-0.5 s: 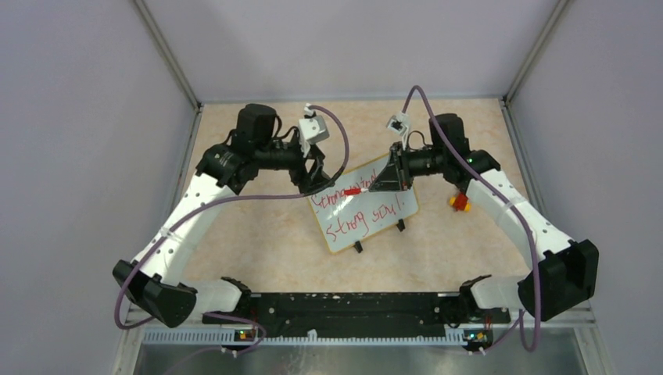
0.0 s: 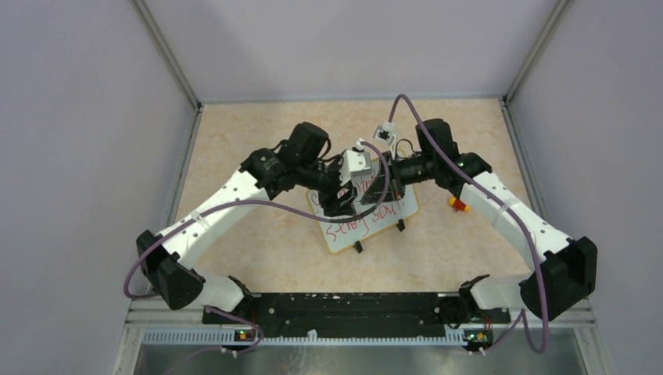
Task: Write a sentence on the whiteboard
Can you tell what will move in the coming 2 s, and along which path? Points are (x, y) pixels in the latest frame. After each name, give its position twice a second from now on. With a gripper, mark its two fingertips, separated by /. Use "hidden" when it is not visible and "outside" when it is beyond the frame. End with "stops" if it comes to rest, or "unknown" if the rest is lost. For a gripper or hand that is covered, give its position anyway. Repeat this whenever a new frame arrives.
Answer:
red-capped marker: (358, 204) (332, 166) (295, 181) (256, 209) (258, 215)
robot's left gripper: (352, 189)/(355, 211) (340, 187)/(340, 187) (252, 167)/(252, 167) (253, 217)/(255, 217) (254, 221)/(262, 224)
robot's right gripper: (361, 201)/(361, 200) (367, 186)/(371, 180) (425, 159)/(438, 153) (437, 186)/(453, 181) (442, 193)/(460, 185)

